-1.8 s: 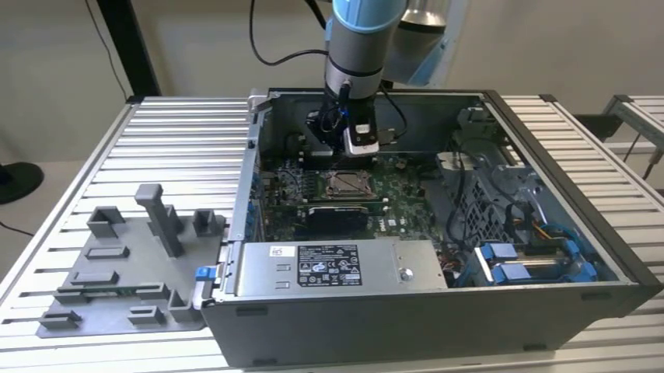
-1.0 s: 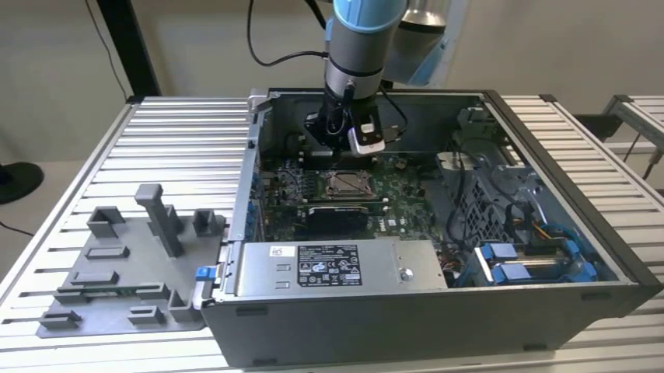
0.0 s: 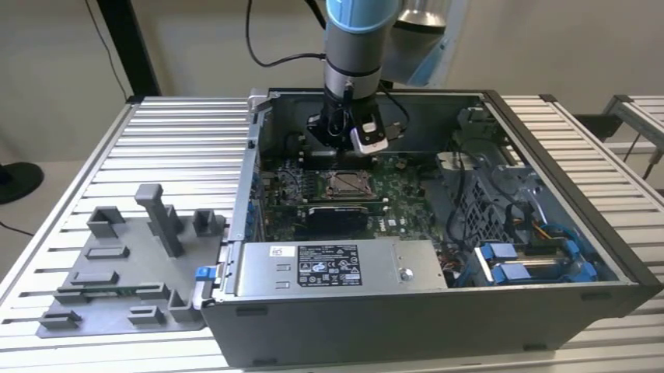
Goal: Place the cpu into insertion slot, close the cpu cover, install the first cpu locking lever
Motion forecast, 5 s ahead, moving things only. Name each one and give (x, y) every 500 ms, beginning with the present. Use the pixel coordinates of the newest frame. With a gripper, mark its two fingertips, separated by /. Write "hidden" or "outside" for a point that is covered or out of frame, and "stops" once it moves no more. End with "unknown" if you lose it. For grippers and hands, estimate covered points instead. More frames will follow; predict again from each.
gripper: (341, 159)/(341, 159) (340, 158)/(340, 158) (337, 156)/(337, 156) (332, 156)/(332, 156) (327, 154)/(327, 154) (324, 151)/(324, 151) (316, 151)/(316, 151) (313, 152)/(313, 152) stops

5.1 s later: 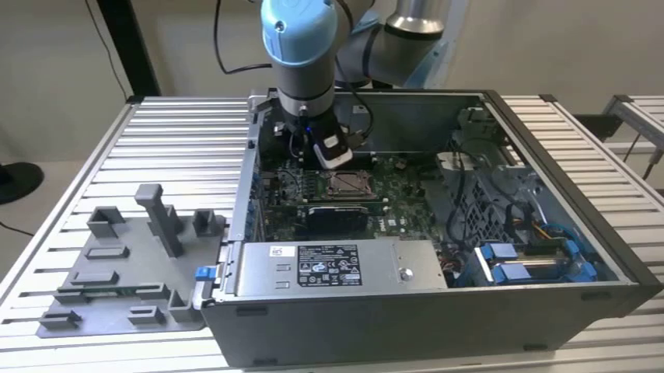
gripper: (314, 156)/(314, 156) (316, 160)/(316, 160) (321, 161)/(321, 161) (329, 162)/(329, 162) (334, 162)/(334, 162) (332, 159)/(332, 159) (324, 159)/(324, 159) stops

